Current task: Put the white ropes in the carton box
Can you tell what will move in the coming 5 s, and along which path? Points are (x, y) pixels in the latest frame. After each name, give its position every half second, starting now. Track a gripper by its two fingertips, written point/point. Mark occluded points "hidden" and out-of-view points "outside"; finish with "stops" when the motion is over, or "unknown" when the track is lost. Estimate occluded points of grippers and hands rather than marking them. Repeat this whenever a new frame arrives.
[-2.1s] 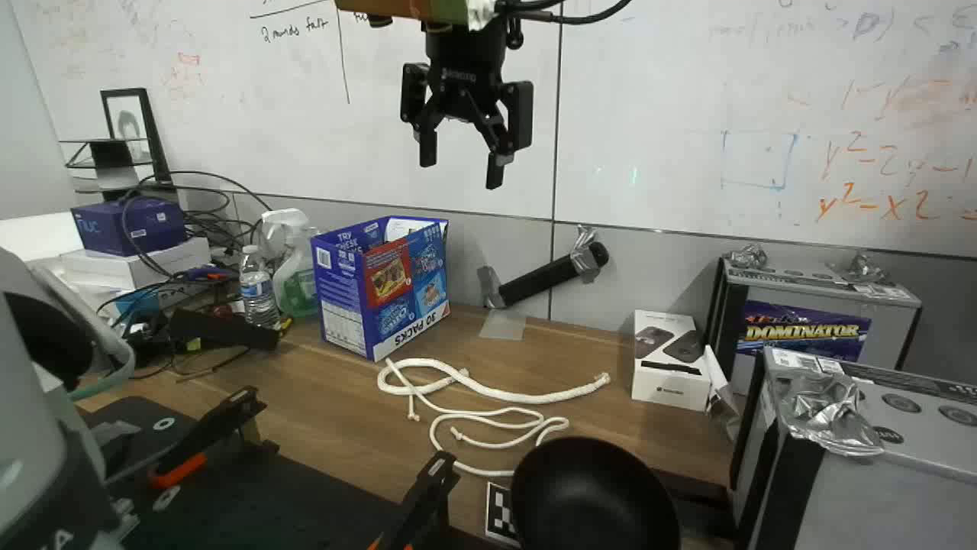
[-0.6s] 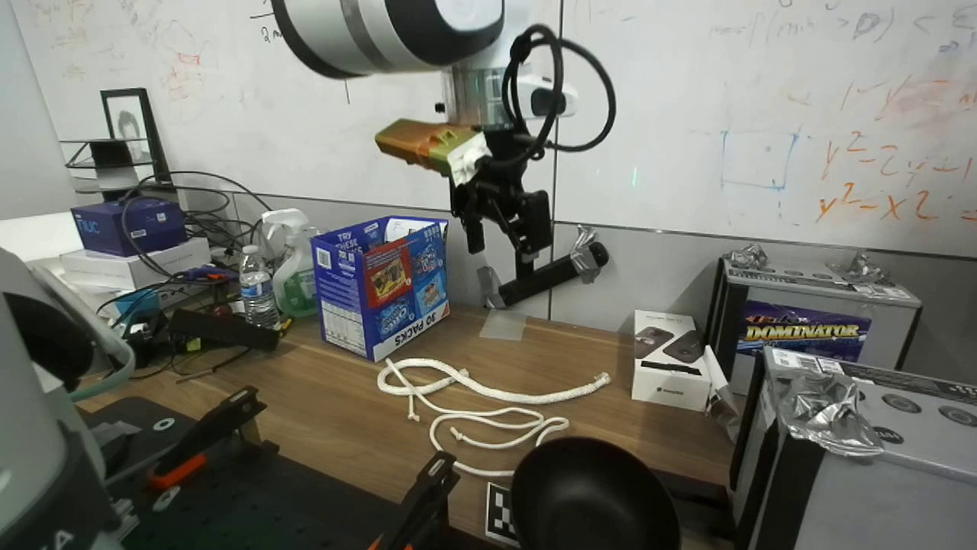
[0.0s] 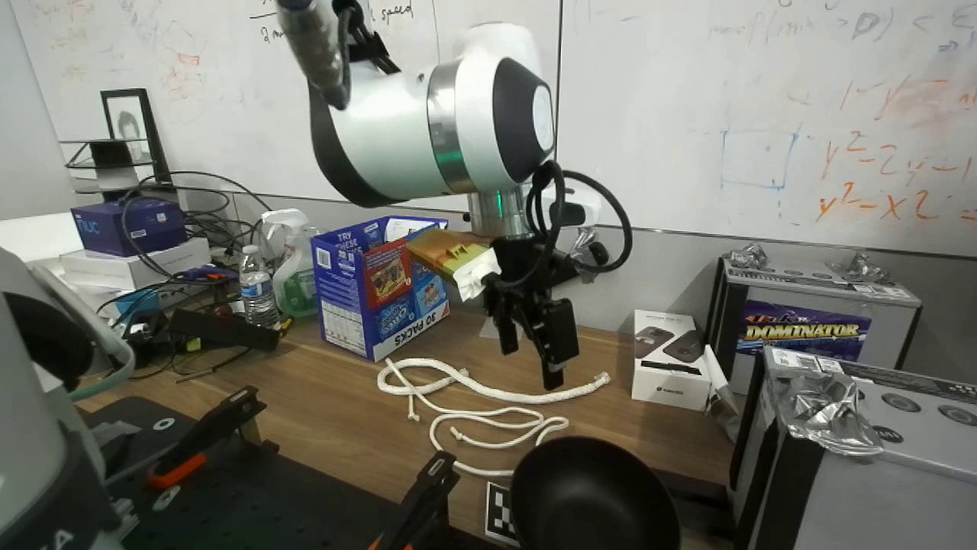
black bowl: (595, 503) (595, 503) (595, 503) (595, 503) (585, 500) (579, 498) (582, 500) (581, 498) (575, 495) (572, 493) (599, 505)
gripper: (553, 383)/(511, 352) (502, 444)/(471, 403) (495, 444)/(466, 402) (502, 460)/(473, 415) (501, 472)/(472, 426) (500, 472)/(472, 428) (504, 476)/(474, 435) (501, 482)/(470, 444) (496, 483)/(467, 443) (492, 475)/(467, 432) (484, 458)/(460, 418)

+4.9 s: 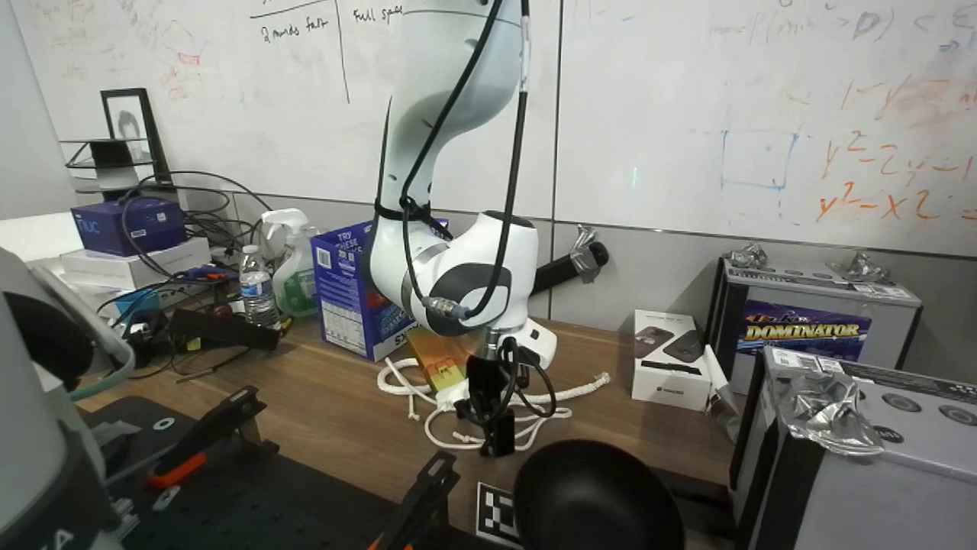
gripper: (486, 461)/(462, 421) (482, 451)/(457, 412) (485, 431)/(461, 392) (488, 428)/(466, 388) (488, 431)/(467, 393) (485, 417)/(467, 377) (492, 413)/(481, 372) (501, 423)/(501, 384) stops

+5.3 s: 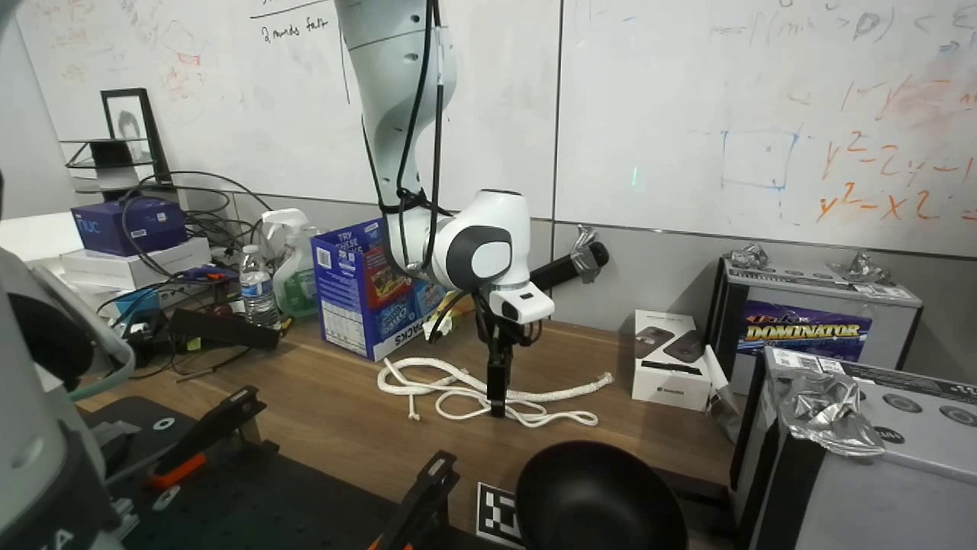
thick white rope: (482, 383) (482, 383) (482, 383) (483, 383) (484, 380) (480, 378) (471, 371) (434, 334) (397, 299) (363, 273) (344, 254)
thin white rope: (492, 405) (492, 405) (493, 405) (493, 405) (495, 402) (491, 398) (483, 387) (445, 334) (408, 284) (377, 257) (359, 236)
gripper: (499, 415)/(503, 386) (501, 412)/(506, 382) (503, 419)/(509, 388) (504, 419)/(509, 388) (507, 411)/(510, 393) (509, 402)/(510, 398) (501, 379)/(500, 374) (458, 298)/(456, 294) (416, 226)/(412, 224) (359, 181)/(355, 179) (352, 170)/(347, 169)

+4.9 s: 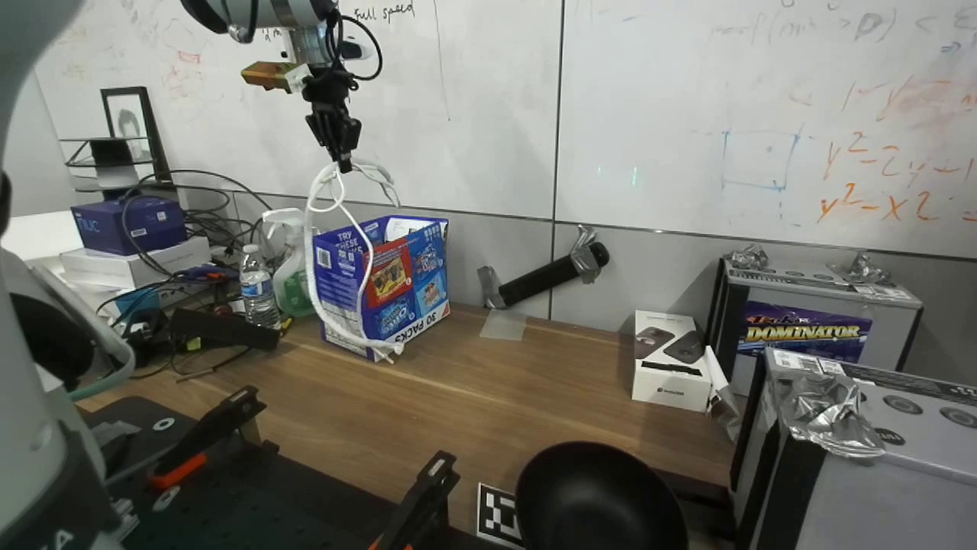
thick white rope: (339, 254) (349, 260) (350, 271) (345, 278) (341, 282) (335, 281) (324, 278) stops
thin white rope: (354, 237) (371, 245) (380, 259) (375, 265) (372, 270) (372, 275) (371, 283) (394, 303) (381, 300) stops
gripper: (347, 172)/(343, 171) (372, 179)/(368, 178) (395, 201)/(391, 199) (377, 208)/(372, 206) (375, 214)/(370, 212) (380, 236)/(375, 234) (381, 286)/(376, 283) (382, 308)/(377, 305) (376, 307)/(371, 305) (368, 306)/(363, 303) (377, 307)/(356, 297)

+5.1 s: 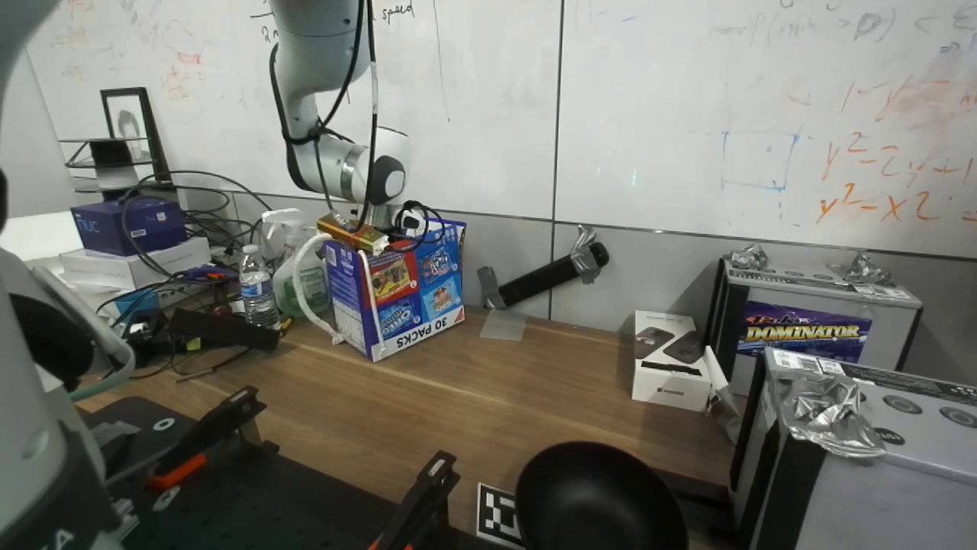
thin white rope: (374, 296) (353, 296) stops
gripper: (378, 306)/(355, 296) (381, 275)/(349, 266) (392, 247)/(359, 240) (375, 224)/(345, 217) (337, 225)/(318, 216) (309, 255)/(299, 242) (287, 260)/(279, 246) (276, 253)/(265, 238) (291, 255)/(277, 237) (302, 264)/(286, 247) (302, 259)/(285, 243)

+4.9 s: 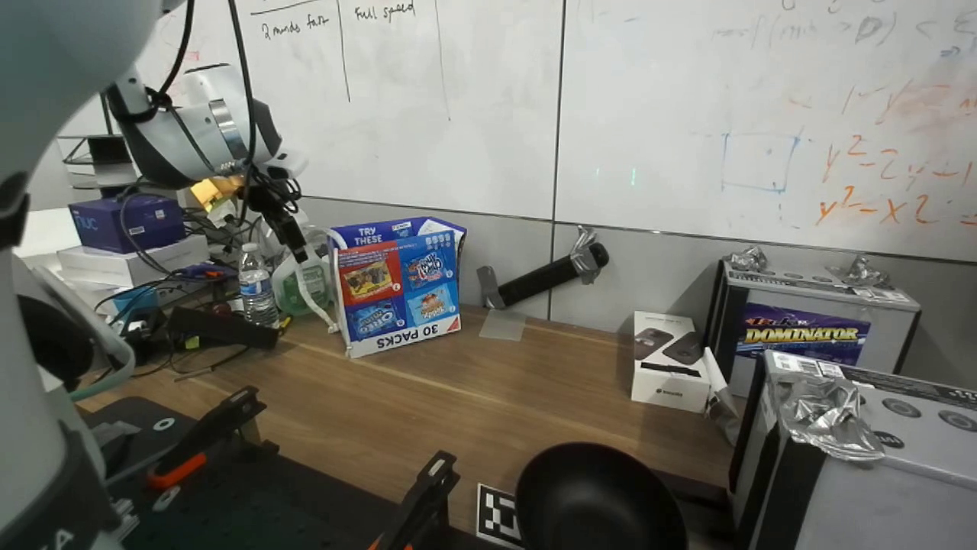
thick white rope: (327, 278) (327, 278) (327, 278) (327, 278) (336, 267) (353, 236) (369, 192) (398, 164) (408, 175) (411, 195) (406, 209)
gripper: (302, 260)/(285, 243) (310, 258)/(293, 242) (319, 263)/(301, 247) (316, 262)/(307, 254) (320, 254)/(318, 253) (347, 211)/(346, 210) (363, 161)/(361, 160) (386, 127)/(385, 127) (399, 145)/(398, 144) (402, 174)/(401, 173) (394, 191)/(393, 190)

